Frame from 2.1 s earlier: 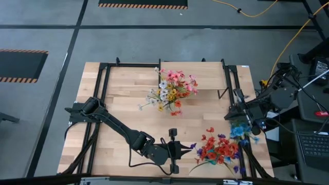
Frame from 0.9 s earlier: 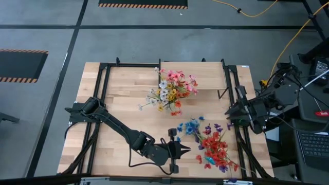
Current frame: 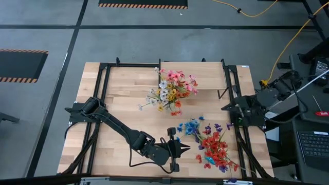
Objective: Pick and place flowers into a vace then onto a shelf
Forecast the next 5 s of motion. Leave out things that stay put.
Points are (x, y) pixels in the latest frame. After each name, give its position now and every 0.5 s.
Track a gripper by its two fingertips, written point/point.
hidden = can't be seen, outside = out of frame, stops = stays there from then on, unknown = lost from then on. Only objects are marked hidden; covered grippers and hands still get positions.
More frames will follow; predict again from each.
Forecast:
robot's right gripper: (221, 110)/(221, 110) (217, 111)/(217, 111) (216, 111)/(216, 111) (215, 113)/(215, 113) (213, 114)/(213, 114) (209, 117)/(209, 117) (204, 124)/(204, 123) (204, 132)/(203, 128) (201, 134)/(201, 128) (199, 135)/(199, 130) (196, 135)/(196, 130)

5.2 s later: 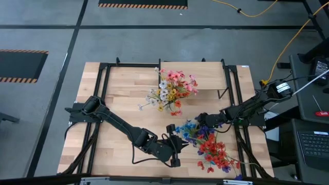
blue flower bunch: (189, 132) (189, 129) (188, 128) (188, 125) (190, 122) (192, 119) (195, 116) (198, 114) (200, 114) (199, 115) (201, 127)
robot's left gripper: (189, 143)/(189, 144) (187, 145)/(187, 145) (187, 145)/(187, 146) (185, 149)/(185, 150) (180, 144)/(180, 144) (172, 149)/(172, 149) (172, 146)/(173, 146) (176, 138)/(176, 138) (177, 134)/(178, 134) (184, 129)/(184, 130) (192, 123)/(192, 123)
robot's right gripper: (195, 133)/(196, 129) (194, 127)/(194, 127) (193, 125)/(193, 125) (196, 120)/(196, 120) (198, 116)/(198, 116) (200, 111)/(200, 111) (206, 105)/(206, 105) (211, 99)/(211, 99) (215, 98)/(215, 98) (214, 100)/(214, 100) (213, 111)/(213, 111)

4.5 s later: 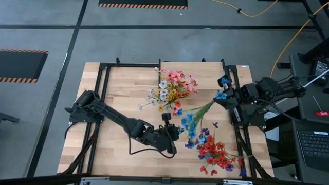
blue flower bunch: (199, 115) (201, 127) (199, 131) (201, 132) (202, 134) (203, 135) (203, 135) (205, 135) (205, 138) (205, 138) (203, 129)
robot's left gripper: (184, 129)/(184, 130) (192, 123)/(192, 123) (197, 122)/(197, 123) (198, 117)/(199, 123) (202, 113)/(203, 122) (203, 116)/(204, 126) (203, 119)/(204, 129) (204, 122)/(204, 129) (204, 126)/(204, 126) (202, 124)/(202, 124) (199, 115)/(199, 115)
robot's right gripper: (214, 100)/(214, 100) (213, 111)/(213, 111) (209, 113)/(209, 113) (210, 114)/(210, 114) (209, 114)/(209, 114) (209, 114)/(209, 114) (204, 116)/(204, 116) (203, 116)/(203, 116) (206, 117)/(206, 117) (216, 118)/(214, 115) (208, 119)/(205, 113)

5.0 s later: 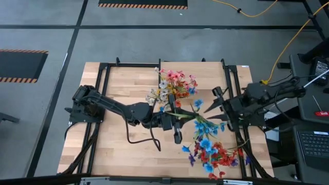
blue flower bunch: (203, 129) (204, 123) (205, 120) (208, 114) (211, 112) (213, 111) (212, 113) (210, 115) (214, 108) (227, 106) (234, 104)
robot's left gripper: (199, 115)/(199, 115) (201, 111)/(201, 111) (201, 110)/(201, 110) (203, 103)/(203, 103) (203, 104)/(203, 104) (203, 104)/(203, 104) (203, 107)/(203, 107) (203, 108)/(203, 108) (203, 107)/(203, 109) (197, 116)/(197, 122) (190, 117)/(191, 119)
robot's right gripper: (208, 119)/(205, 113) (198, 115)/(197, 109) (198, 114)/(197, 108) (195, 114)/(194, 108) (201, 112)/(200, 106) (199, 113)/(197, 107) (198, 113)/(197, 107) (198, 113)/(197, 107) (198, 111)/(198, 110) (215, 106)/(215, 106) (222, 110)/(222, 110)

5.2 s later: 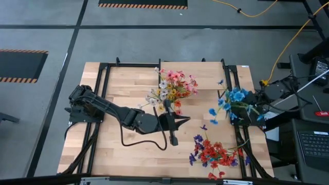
blue flower bunch: (234, 103) (233, 112) (240, 115) (245, 119) (244, 121) (246, 125) (250, 134) (253, 147) (253, 156) (247, 159) (239, 158)
red flower bunch: (217, 155) (217, 155) (217, 155) (217, 155) (217, 155) (217, 155) (217, 155) (217, 155) (215, 155) (213, 153) (211, 150)
robot's right gripper: (226, 110)/(226, 110) (230, 117)/(230, 117) (236, 126)/(235, 126) (235, 129)/(235, 129) (232, 131)/(232, 131) (229, 133)/(229, 133) (234, 138)/(234, 138) (236, 150)/(236, 150) (229, 157)/(229, 157) (226, 160)/(226, 160) (222, 159)/(222, 158)

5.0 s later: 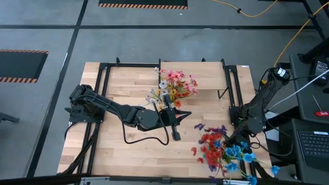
blue flower bunch: (239, 158) (237, 156) (236, 157) (236, 161) stops
robot's right gripper: (222, 159)/(222, 158) (220, 156)/(220, 156) (220, 156)/(218, 155) (221, 158)/(216, 153) (222, 156)/(215, 149) (221, 153)/(215, 147) (218, 155)/(212, 148) (217, 158)/(211, 151) (217, 157)/(211, 150) (215, 155)/(209, 148) (215, 155)/(209, 148)

